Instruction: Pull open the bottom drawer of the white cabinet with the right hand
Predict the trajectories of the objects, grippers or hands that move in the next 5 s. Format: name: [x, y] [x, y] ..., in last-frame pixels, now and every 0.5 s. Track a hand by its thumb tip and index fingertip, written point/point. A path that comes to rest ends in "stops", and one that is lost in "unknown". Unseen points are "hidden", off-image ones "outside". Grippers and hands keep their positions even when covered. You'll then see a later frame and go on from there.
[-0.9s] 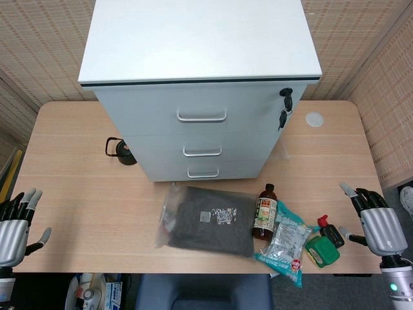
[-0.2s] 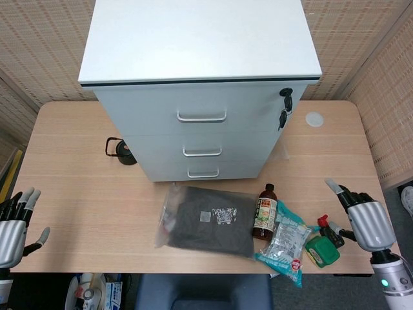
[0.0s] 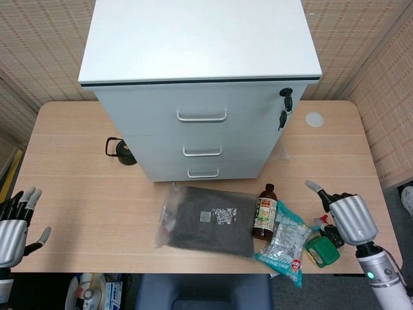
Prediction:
white drawer with handle: [203, 171] [203, 171] [203, 171] [203, 171] [203, 171] [203, 172] [203, 176] [203, 180] [203, 185] [204, 190] [204, 193]
left hand: [49, 228]/[40, 191] [50, 227]/[42, 189] [52, 225]/[44, 189] [54, 225]/[47, 188] [53, 225]/[46, 188] [54, 225]/[47, 188] [54, 227]/[47, 189] [54, 228]/[49, 191] stops
right hand: [315, 220]/[307, 182] [271, 209]/[259, 188] [244, 196]/[223, 175] [228, 192]/[208, 172] [221, 190]/[204, 171] [220, 192]/[203, 174] [221, 200]/[205, 183] [221, 210]/[205, 193] [222, 218]/[205, 203] [221, 229]/[204, 214] [221, 239]/[202, 226]

